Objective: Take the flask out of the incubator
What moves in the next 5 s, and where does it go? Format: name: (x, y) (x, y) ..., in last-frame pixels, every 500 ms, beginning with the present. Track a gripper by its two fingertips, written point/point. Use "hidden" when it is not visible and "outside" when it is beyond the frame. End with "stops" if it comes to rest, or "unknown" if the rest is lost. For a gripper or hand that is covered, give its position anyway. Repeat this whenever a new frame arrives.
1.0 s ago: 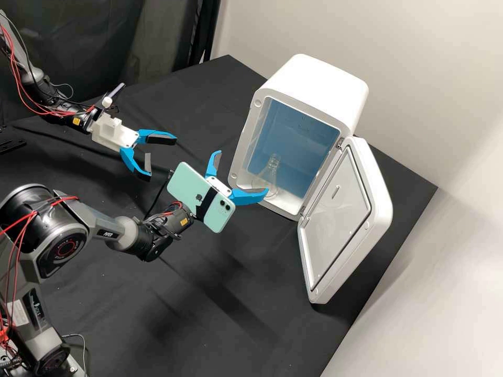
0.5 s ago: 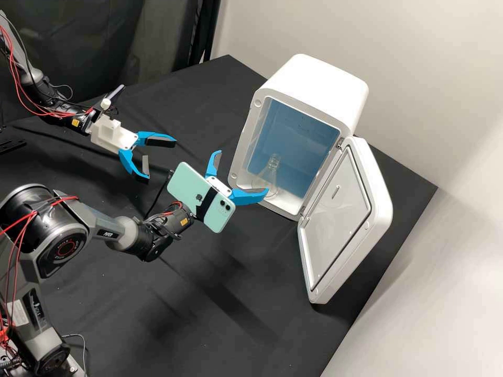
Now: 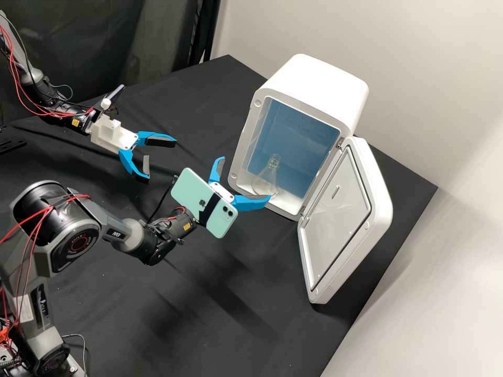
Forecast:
right gripper: (224, 157)/(271, 196) (232, 169)/(276, 208) (237, 171)/(280, 210) (241, 172)/(284, 211) (246, 174)/(288, 212) (252, 177)/(293, 214) (257, 182)/(297, 218) (259, 183)/(299, 217) (259, 174)/(299, 210) (257, 174)/(297, 210) (249, 157)/(289, 191)

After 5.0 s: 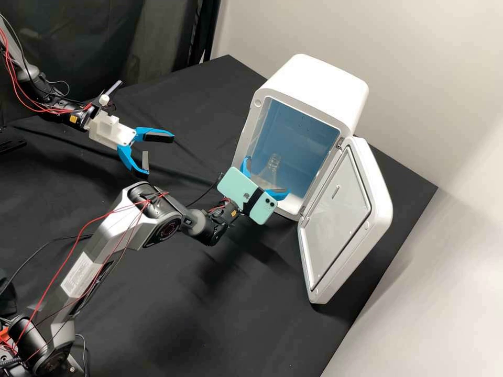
right gripper: (249, 157)/(289, 191) (249, 159)/(289, 191) (250, 161)/(289, 191) (250, 163)/(289, 192) (250, 162)/(290, 191) (251, 160)/(291, 189) (252, 162)/(288, 188) (255, 165)/(285, 186) (259, 167)/(283, 183) stops

